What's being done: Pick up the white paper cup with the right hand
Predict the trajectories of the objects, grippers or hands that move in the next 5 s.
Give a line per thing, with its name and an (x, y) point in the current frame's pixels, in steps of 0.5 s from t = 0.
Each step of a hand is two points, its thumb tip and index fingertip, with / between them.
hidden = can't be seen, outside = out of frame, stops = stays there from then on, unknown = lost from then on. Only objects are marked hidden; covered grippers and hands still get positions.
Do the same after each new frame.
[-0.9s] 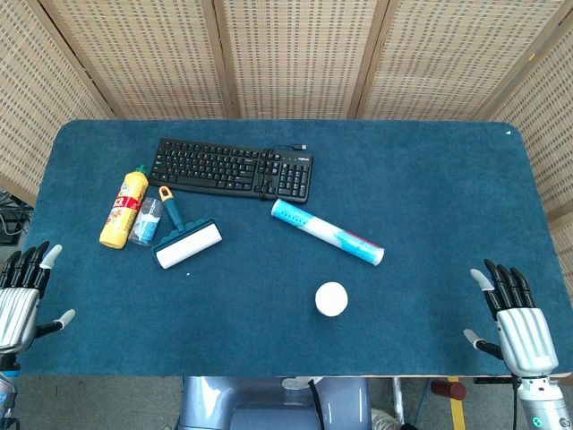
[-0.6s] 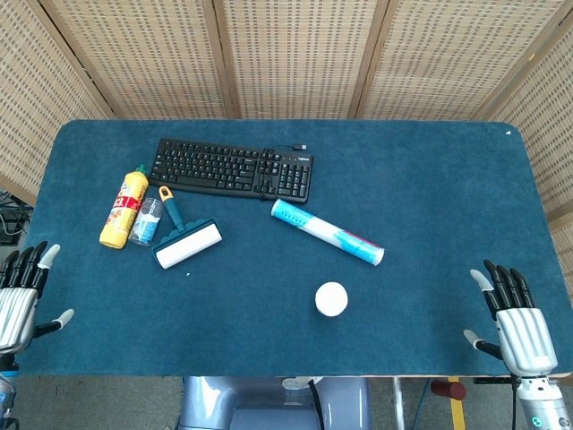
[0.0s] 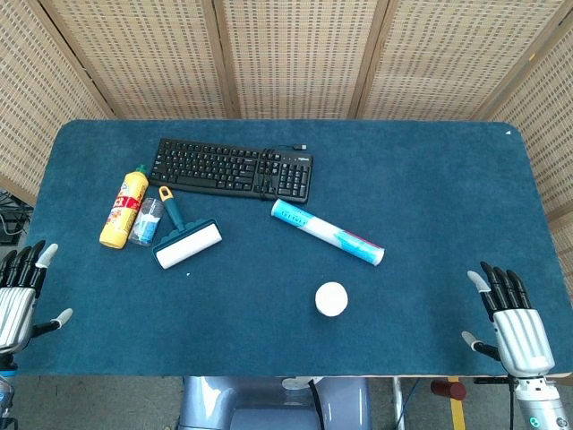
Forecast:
white paper cup: (331, 299) (331, 299) (331, 299) (331, 299) (331, 299) (330, 301) (325, 303) (318, 284) (309, 278) (325, 277) (329, 281)
right robot hand: (463, 333)/(469, 272) (424, 345)/(417, 295) (380, 344)/(366, 294) (354, 332)/(338, 282) (336, 326)/(320, 279) (335, 320)/(321, 278) (330, 317)/(322, 282) (320, 298)/(320, 266) (309, 292)/(313, 260) (330, 291)/(331, 249) (332, 302)/(329, 257)

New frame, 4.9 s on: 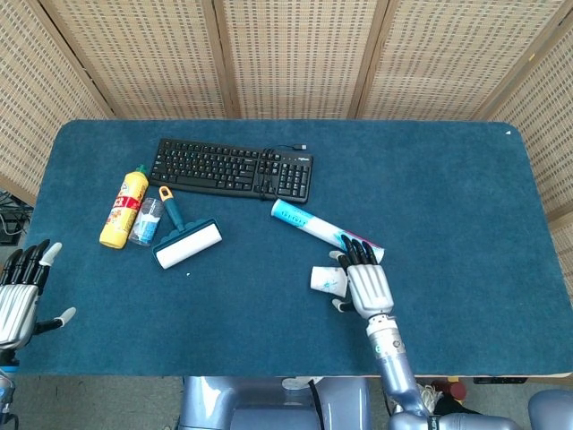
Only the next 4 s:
white paper cup: (329, 280) (329, 281) (329, 281) (329, 282) (329, 284) (324, 286) (315, 280) (316, 278) (327, 281)
left robot hand: (74, 309)/(60, 244) (73, 309)/(58, 243) (74, 309)/(60, 244) (76, 310)/(63, 245) (76, 310)/(62, 245) (76, 311)/(63, 245) (79, 312)/(66, 247) (80, 313)/(69, 248) (81, 313)/(70, 249)
right robot hand: (334, 301)/(331, 254) (323, 308)/(318, 265) (317, 311)/(308, 270) (317, 305)/(308, 266) (320, 302)/(314, 264) (317, 301)/(315, 265) (306, 293)/(312, 261) (307, 290)/(315, 261) (318, 292)/(327, 262)

